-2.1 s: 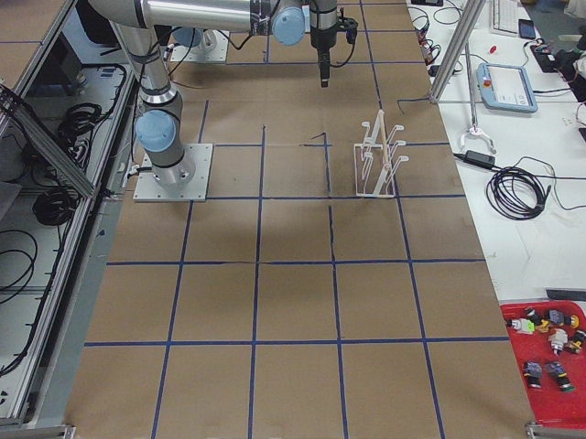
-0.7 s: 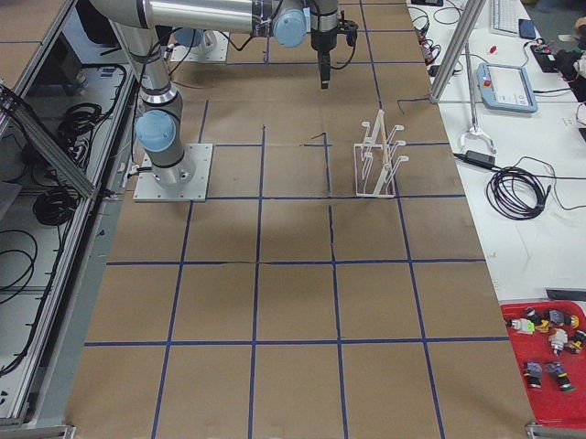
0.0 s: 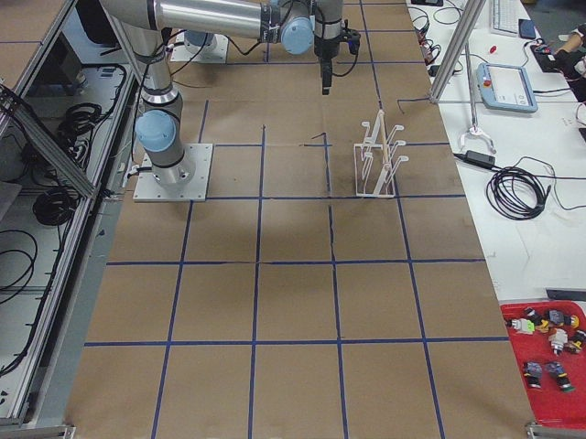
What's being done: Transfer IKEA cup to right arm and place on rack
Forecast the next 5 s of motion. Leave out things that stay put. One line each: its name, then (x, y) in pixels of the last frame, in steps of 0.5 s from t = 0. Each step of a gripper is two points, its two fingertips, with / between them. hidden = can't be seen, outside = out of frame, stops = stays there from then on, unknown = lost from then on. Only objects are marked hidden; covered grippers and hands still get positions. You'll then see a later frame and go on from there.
robot's left gripper: outside outside outside/(313, 3) (311, 8)/(311, 17) (307, 15)/(307, 25) (308, 15)/(308, 24) (309, 17)/(309, 23) (312, 13)/(312, 14) outside outside outside
robot's right gripper: (324, 78)/(325, 94) (345, 71)/(342, 88) (364, 52)/(356, 75) (346, 29)/(339, 56) (338, 21)/(328, 47) (336, 24)/(325, 50) (336, 14)/(329, 42) (336, 7)/(330, 36) (334, 12)/(323, 38) stops

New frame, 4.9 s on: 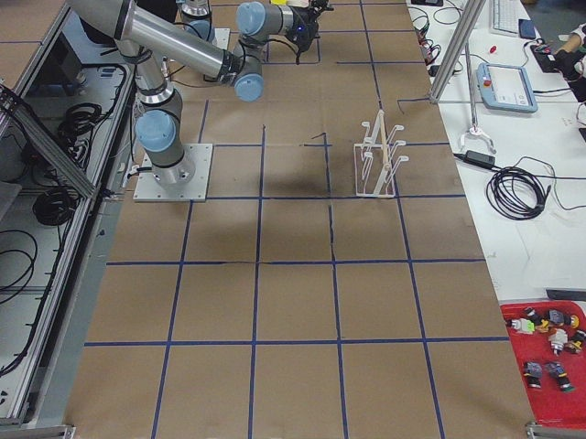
light blue cup: hidden hidden (356, 18) (349, 22) (345, 24) stops
robot's left gripper: outside outside (354, 11)/(354, 11) (339, 21)/(339, 21) (335, 23)/(334, 23) stops
robot's right gripper: (333, 11)/(320, 35) (334, 12)/(322, 36) (338, 20)/(325, 43) (344, 24)/(330, 45) (348, 28)/(333, 48) (355, 26)/(339, 45) (358, 23)/(342, 42) stops

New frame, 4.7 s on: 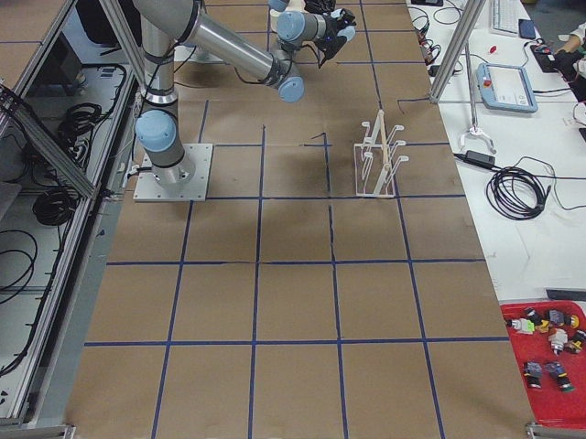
light blue cup: (344, 26) (344, 26) (345, 28) (352, 32) (360, 39) (376, 56) (392, 73) (405, 93) (414, 114) (409, 119) (401, 127)
robot's left gripper: (334, 23)/(333, 23) (336, 21)/(335, 21) (343, 19)/(331, 21) (349, 8)/(332, 11) outside outside outside outside stops
robot's right gripper: (355, 25)/(343, 39) (355, 25)/(343, 38) (355, 24)/(343, 38) (357, 24)/(345, 37) (369, 32)/(360, 49) (380, 45)/(377, 65) (393, 63)/(396, 81) (416, 84)/(420, 100) (422, 105)/(426, 121) (416, 111)/(420, 126) (408, 113)/(412, 128)

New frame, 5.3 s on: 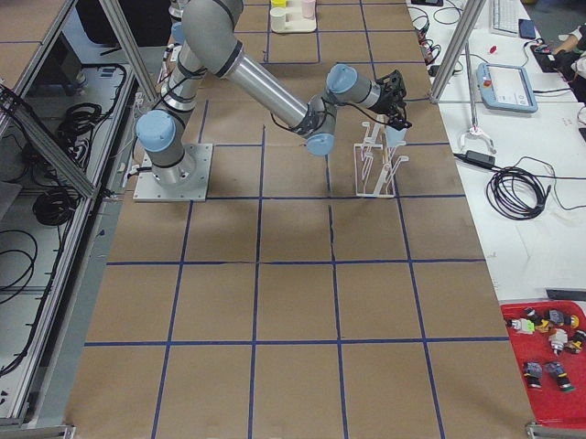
robot's left gripper: outside outside outside outside outside outside outside outside outside outside outside/(272, 9)
robot's right gripper: (406, 109)/(410, 125) (404, 105)/(410, 126) (405, 104)/(410, 125) (409, 88)/(415, 110) (412, 62)/(418, 85) (409, 58)/(415, 81) (393, 52)/(394, 78) (373, 34)/(368, 63) (360, 25)/(351, 52) (351, 23)/(339, 47) (351, 24)/(339, 48)

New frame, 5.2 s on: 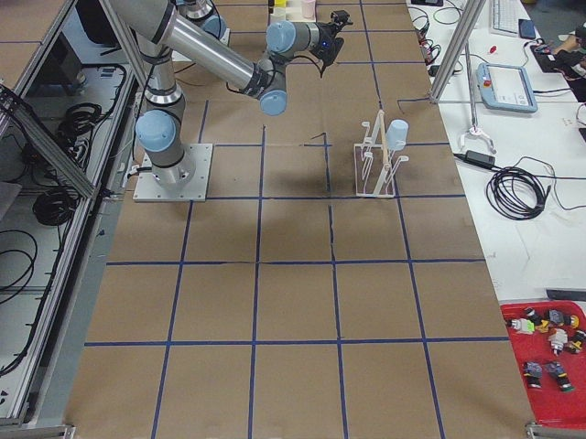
cream white cup: (277, 19) (277, 19) (277, 19) (277, 19) hidden hidden hidden hidden hidden (356, 11) (355, 14)
robot's left gripper: (272, 4)/(273, 14) (278, 11)/(278, 21) (280, 17)/(280, 26) (278, 18)/(278, 22) (285, 9)/(285, 9) outside outside outside outside (348, 12)/(347, 12) (345, 16)/(345, 16)

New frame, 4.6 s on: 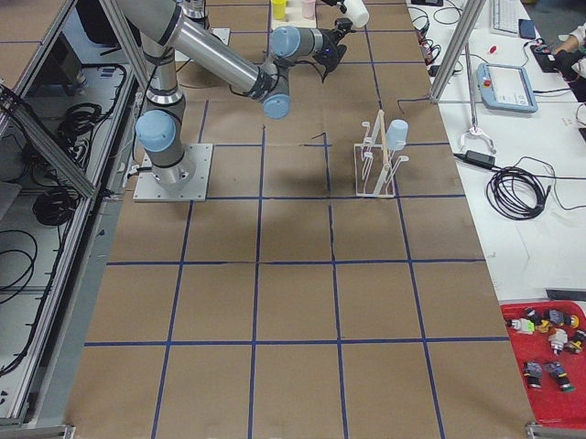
robot's left gripper: (347, 13)/(347, 13) (345, 16)/(344, 16) (345, 16)/(344, 16) (344, 16)/(344, 16) (344, 16)/(344, 16) (344, 15)/(343, 15) (344, 15)/(343, 15) (344, 14)/(343, 14) (344, 14)/(343, 14) (349, 13)/(341, 14) (354, 7)/(336, 9)
robot's right gripper: (354, 32)/(341, 54) (352, 28)/(338, 50) (355, 22)/(342, 44) (363, 15)/(349, 37) (367, 12)/(352, 33) (367, 10)/(354, 32) (367, 10)/(353, 31) (367, 9)/(354, 30) stops

